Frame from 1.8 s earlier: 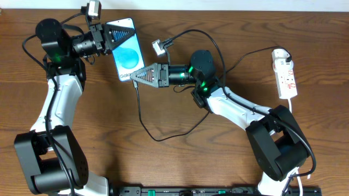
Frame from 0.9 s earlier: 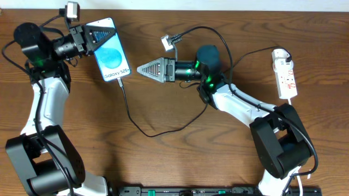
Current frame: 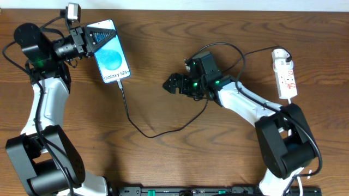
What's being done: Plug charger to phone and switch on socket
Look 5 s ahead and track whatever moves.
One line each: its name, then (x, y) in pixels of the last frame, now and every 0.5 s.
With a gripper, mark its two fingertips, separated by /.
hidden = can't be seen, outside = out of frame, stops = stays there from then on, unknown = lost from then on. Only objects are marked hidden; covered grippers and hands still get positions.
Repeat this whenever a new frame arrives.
blue-screen Galaxy phone: (109, 51) (117, 64) (122, 79) (125, 93) (126, 104) (124, 108) (122, 109) (121, 110) (120, 112) stops
black charging cable: (196, 118) (198, 121) (205, 130) (211, 137) (215, 142) stops
robot's left gripper: (114, 33)/(114, 32) (122, 48)/(122, 48) (127, 70)/(127, 69) (128, 81)/(128, 81) (123, 97)/(123, 96) (122, 98)/(123, 97) (120, 98)/(125, 92) (117, 100)/(124, 91) (116, 101)/(123, 92) (113, 105)/(120, 95) (111, 108)/(119, 98)
robot's right gripper: (164, 85)/(183, 90) (173, 81)/(194, 85) (181, 84)/(203, 89) (187, 71)/(211, 76) (190, 68)/(215, 74) stops

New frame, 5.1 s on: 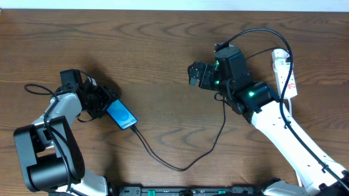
robot's left gripper: (110, 108)/(118, 98) (109, 110)/(117, 100) (109, 111)/(117, 101) (109, 112)/(117, 102) (108, 113)/(118, 100) (95, 111)/(110, 101) (111, 95)/(131, 93) (107, 107)/(131, 105) stops
robot's right gripper: (190, 69)/(215, 74) (190, 69)/(215, 74) (190, 69)/(215, 74) (190, 69)/(215, 74) (190, 70)/(215, 75) (191, 69)/(216, 75) (193, 71)/(218, 75) (194, 71)/(220, 75) (195, 75)/(222, 79) (247, 83)/(273, 93) (283, 81)/(308, 95)

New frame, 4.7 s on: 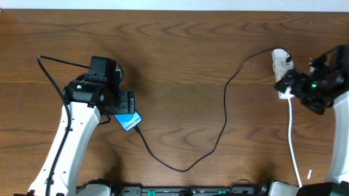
robot's right gripper: (277, 86)/(301, 101) (279, 81)/(303, 93) (290, 66)/(313, 77) (293, 64)/(316, 70) (286, 67)/(306, 71) (279, 69)/(298, 74) (277, 67)/(295, 71) (275, 66)/(293, 69) (273, 68)/(291, 71) stops

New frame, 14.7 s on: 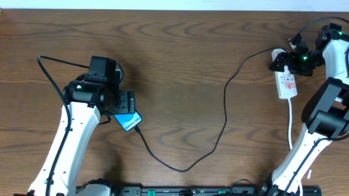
robot's right gripper: (270, 68)/(289, 72) (270, 67)/(289, 71) (271, 66)/(289, 73) (275, 68)/(295, 78) (289, 59)/(313, 68) (300, 57)/(328, 66) (300, 60)/(329, 69) stops

